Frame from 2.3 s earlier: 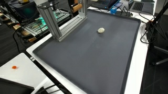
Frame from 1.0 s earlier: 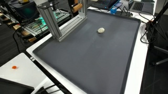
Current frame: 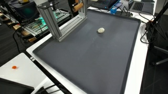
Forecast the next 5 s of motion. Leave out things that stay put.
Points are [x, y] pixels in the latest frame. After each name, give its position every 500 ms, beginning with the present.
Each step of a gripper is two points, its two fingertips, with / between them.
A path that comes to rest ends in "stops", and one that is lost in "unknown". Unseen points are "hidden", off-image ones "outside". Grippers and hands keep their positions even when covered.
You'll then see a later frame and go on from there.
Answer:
wooden dough roller: [78, 4] [83, 1] [95, 0] [98, 1] [103, 8] [103, 17] [102, 21] [100, 24] [101, 25] [103, 26] [104, 27]
black robot gripper: outside outside outside outside outside [100, 9]/[102, 7] [100, 12]/[102, 10] [99, 16]/[101, 13] [100, 17]/[102, 15] [101, 18]/[103, 16] [102, 19]/[104, 16]

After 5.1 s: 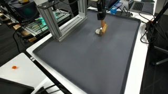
wooden dough roller: [103, 26] [100, 26] [98, 26] [99, 26] [99, 27] [101, 28] [103, 31] [102, 29] [101, 27] [98, 25] [98, 25]
black robot gripper: [101, 19]/[103, 16] [98, 18]/[101, 16] [97, 18]/[99, 15] [97, 18]/[100, 16] [97, 18]/[100, 16] [98, 19]/[102, 17] [100, 21]/[104, 19] [99, 20]/[103, 18] [98, 18]/[102, 16] [97, 16]/[100, 15] [97, 16]/[100, 15]

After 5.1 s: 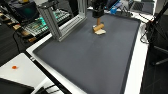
wooden dough roller: [98, 25] [101, 26] [106, 29] [106, 29] [103, 26] [100, 24] [99, 24] [100, 24] stops
black robot gripper: [97, 16]/[101, 15] [99, 17]/[103, 15] [103, 19]/[106, 17] [103, 20]/[107, 18] [101, 18]/[104, 16] [99, 16]/[102, 14] [98, 16]/[101, 14] [99, 16]/[101, 14] [100, 17]/[102, 14] [101, 17]/[101, 14] [101, 17]/[100, 15]

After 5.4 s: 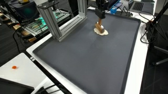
wooden dough roller: [99, 25] [102, 24] [103, 24] [98, 26] [93, 28] [95, 27] [99, 26] [103, 25] [103, 25] [98, 26] [95, 27]
black robot gripper: [102, 17]/[99, 15] [104, 17]/[101, 15] [104, 17]/[101, 15] [100, 18]/[97, 16] [95, 20]/[92, 17] [97, 19]/[95, 17] [101, 18]/[98, 16] [104, 17]/[101, 15] [104, 18]/[102, 15] [99, 18]/[97, 16] [96, 19]/[95, 16]

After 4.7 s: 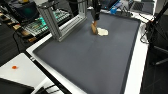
wooden dough roller: [95, 27] [95, 27] [98, 27] [102, 28] [104, 29] [105, 30] [104, 28] [100, 21] [94, 13] [86, 7] [82, 3]
black robot gripper: [96, 19]/[94, 16] [96, 19]/[96, 16] [97, 19]/[99, 16] [100, 19]/[103, 17] [102, 20]/[105, 17] [102, 21]/[106, 18] [101, 18]/[104, 16] [97, 10]/[101, 8] outside outside outside

